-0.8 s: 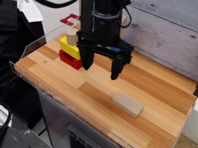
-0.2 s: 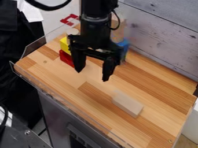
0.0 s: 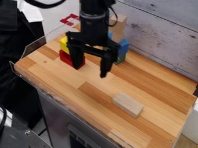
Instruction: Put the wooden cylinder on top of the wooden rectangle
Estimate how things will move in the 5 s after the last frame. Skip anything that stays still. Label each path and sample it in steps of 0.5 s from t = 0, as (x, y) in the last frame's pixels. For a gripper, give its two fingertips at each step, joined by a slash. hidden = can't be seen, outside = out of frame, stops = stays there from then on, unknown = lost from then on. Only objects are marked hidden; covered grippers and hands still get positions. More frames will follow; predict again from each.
wooden cylinder: (73, 37) (73, 37) (73, 37) (72, 37) (72, 37) (72, 37) (71, 37) (63, 24) (88, 51) (110, 78) (119, 94)
black robot gripper: (77, 69)/(103, 77) (67, 40)/(92, 48) (61, 27)/(84, 33) (59, 26)/(80, 32) (60, 34)/(78, 39) (60, 42)/(77, 46) (62, 44)/(75, 47) (54, 32)/(68, 35) (78, 57)/(93, 63) (99, 83)/(113, 91) (108, 99)/(122, 107)

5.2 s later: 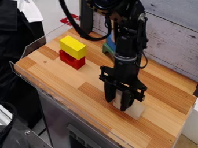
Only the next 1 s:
black robot gripper: (109, 102)/(123, 111) (102, 79)/(120, 89) (95, 57)/(118, 67)

